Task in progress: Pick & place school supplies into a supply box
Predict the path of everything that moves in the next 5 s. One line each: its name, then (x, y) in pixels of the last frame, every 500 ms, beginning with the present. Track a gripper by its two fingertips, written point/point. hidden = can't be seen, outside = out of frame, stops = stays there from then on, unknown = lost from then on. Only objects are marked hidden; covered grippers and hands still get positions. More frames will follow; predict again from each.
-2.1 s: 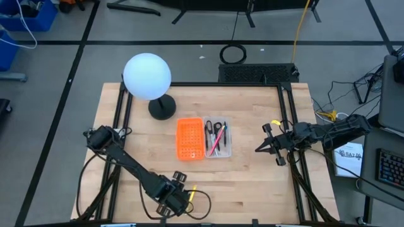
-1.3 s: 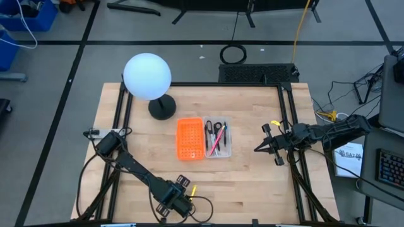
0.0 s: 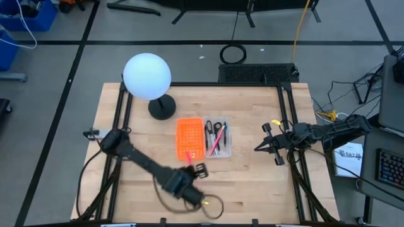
pink marker: (191, 168) (211, 143) hidden hidden (213, 136) stops
robot's left gripper: (192, 169)/(191, 169) (211, 149)/(211, 149) (217, 144)/(216, 144) (213, 137)/(212, 137) (215, 131)/(211, 131) (201, 127)/(199, 129) (178, 142)/(178, 143) (162, 141)/(162, 141) (157, 143)/(157, 143) (160, 129)/(160, 129) (161, 131)/(161, 132)
robot's right gripper: (255, 149)/(255, 149) (256, 149)/(256, 149) (256, 148)/(256, 148) (256, 148)/(256, 148) (256, 149)/(256, 149) (256, 149)/(256, 149) (255, 149)/(255, 149) (255, 149)/(255, 149) (251, 146)/(251, 146) (246, 144)/(246, 144) (217, 173)/(217, 173)

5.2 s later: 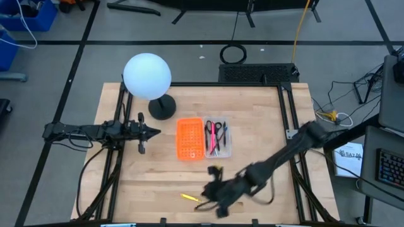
yellow pen: (195, 199) (195, 199) (195, 199) (196, 199) (194, 198) (195, 184) (206, 149) (217, 132) (218, 134) (219, 136) (219, 137)
robot's right gripper: (202, 193)/(202, 193) (189, 203)/(190, 197) (193, 202)/(195, 195) (200, 204)/(201, 197) (207, 194)/(207, 193) (200, 195)/(200, 195) (213, 149)/(213, 149) (216, 133)/(216, 133) (218, 136)/(218, 136) stops

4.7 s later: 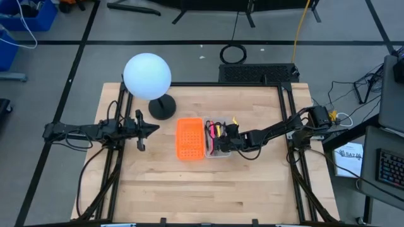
robot's left gripper: (160, 126)/(160, 127) (160, 132)/(160, 133) (159, 143)/(159, 144) (156, 141)/(156, 142) (156, 134)/(156, 134) (154, 137)/(154, 138) (157, 142)/(157, 142) (158, 141)/(158, 141) stops
robot's right gripper: (217, 139)/(220, 138) (216, 137)/(219, 135) (225, 145)/(225, 143) (245, 140)/(245, 140) (251, 132)/(251, 132) (257, 135)/(257, 135) (255, 135)/(255, 135) (255, 136)/(255, 136) (255, 134)/(255, 134) (255, 136)/(255, 136) (255, 132)/(255, 132)

